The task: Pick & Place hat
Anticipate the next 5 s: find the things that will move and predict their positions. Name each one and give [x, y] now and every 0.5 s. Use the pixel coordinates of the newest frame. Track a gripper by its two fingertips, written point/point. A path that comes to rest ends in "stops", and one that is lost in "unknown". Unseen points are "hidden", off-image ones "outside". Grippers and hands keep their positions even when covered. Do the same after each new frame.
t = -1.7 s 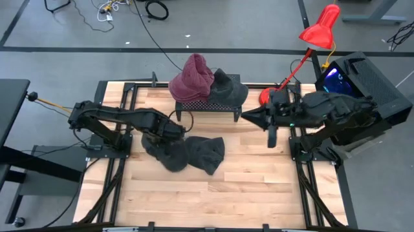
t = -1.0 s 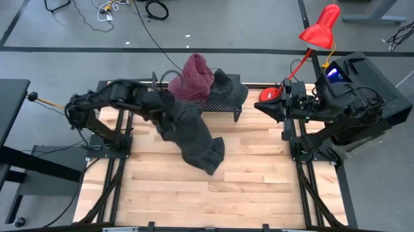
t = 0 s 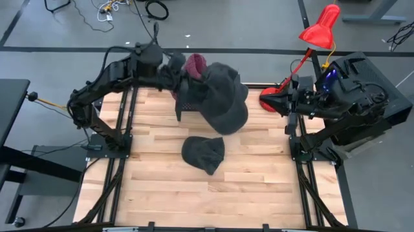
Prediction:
dark grey baseball cap: [220, 97] [225, 83] [229, 70] [233, 60] [231, 65] [231, 70] [230, 74] [230, 76] [236, 84] stops
robot's left gripper: [206, 84]/[207, 86] [223, 64]/[224, 65] [230, 52]/[232, 52] [225, 49]/[228, 49] [225, 58]/[227, 58] [226, 60]/[228, 60] [223, 64]/[226, 63] [223, 65]/[226, 64] [221, 66]/[228, 64] [227, 63]/[234, 62] [226, 56]/[231, 60]
robot's right gripper: [260, 98]/[260, 98] [265, 92]/[265, 92] [265, 92]/[265, 92] [265, 91]/[265, 90] [265, 90]/[265, 90] [265, 90]/[265, 90] [265, 90]/[265, 90] [265, 90]/[265, 90] [265, 89]/[265, 89] [265, 89]/[265, 89] [266, 85]/[267, 84]

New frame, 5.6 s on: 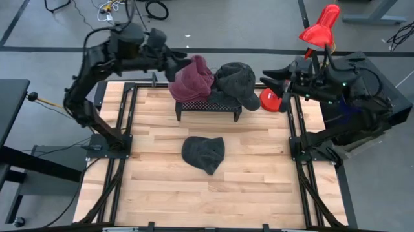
robot's left gripper: [186, 55]/[191, 61] [174, 63]/[178, 71] [173, 80]/[175, 89] [170, 93]/[173, 101] [171, 85]/[174, 93] [170, 84]/[174, 91] stops
robot's right gripper: [260, 78]/[262, 73] [252, 73]/[256, 65] [245, 62]/[248, 56] [245, 61]/[248, 55] [245, 67]/[247, 60] [243, 70]/[244, 64] [242, 74]/[243, 67] [242, 72]/[243, 69] [242, 71]/[243, 69] [243, 66]/[244, 64] [244, 65]/[245, 63]

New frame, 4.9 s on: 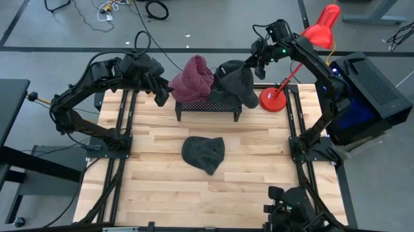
robot's right gripper: [244, 66]/[244, 64] [245, 59]/[245, 57] [239, 63]/[239, 61] [237, 64]/[237, 61] [237, 65]/[237, 59] [236, 65]/[236, 57] [236, 75]/[236, 68] [231, 72]/[231, 66] stops

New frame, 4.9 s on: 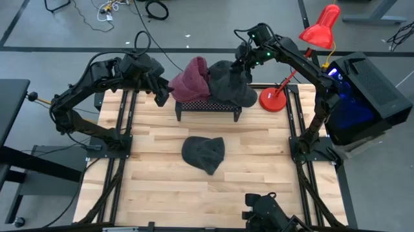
dark grey baseball cap: [231, 84] [231, 84] [231, 83] [231, 78] [228, 75] [227, 76] stops
robot's right gripper: [231, 72]/[231, 68] [231, 71]/[231, 69] [232, 69]/[232, 68] [234, 64]/[234, 62] [232, 61]/[232, 59] [229, 61]/[229, 59] [229, 62]/[229, 60] [230, 65]/[231, 59] [232, 65]/[233, 58] [228, 62]/[228, 55] [226, 64]/[227, 57]

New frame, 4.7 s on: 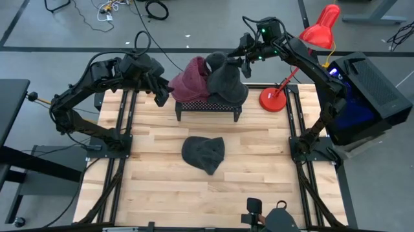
dark grey baseball cap: [226, 78] [226, 78] [226, 78] [227, 78] [228, 79] [232, 84] [230, 84] stops
robot's right gripper: [227, 63]/[227, 56] [227, 63]/[227, 59] [228, 62]/[228, 60] [231, 60]/[232, 59] [231, 65]/[231, 64] [228, 70]/[228, 68] [224, 68]/[224, 66] [220, 70]/[220, 69] [216, 67]/[216, 65] [216, 68]/[217, 63] [217, 70]/[219, 60]

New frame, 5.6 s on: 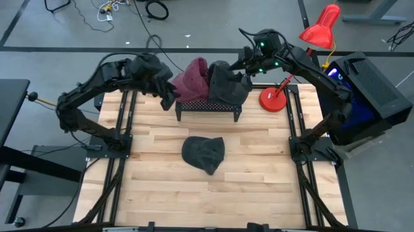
robot's left gripper: [177, 88]/[181, 95] [187, 101]/[189, 109] [188, 110]/[190, 118] [183, 129]/[186, 135] [177, 141]/[180, 146] [179, 146]/[182, 149] [180, 144]/[183, 146] [182, 143]/[185, 145] [185, 145]/[188, 147] [186, 148]/[190, 149] [188, 148]/[189, 149]
robot's right gripper: [226, 79]/[228, 70] [231, 86]/[232, 77] [237, 96]/[238, 87] [236, 105]/[236, 96] [239, 107]/[240, 97] [240, 107]/[241, 98] [239, 106]/[240, 97] [238, 105]/[238, 95] [236, 104]/[237, 94] stops

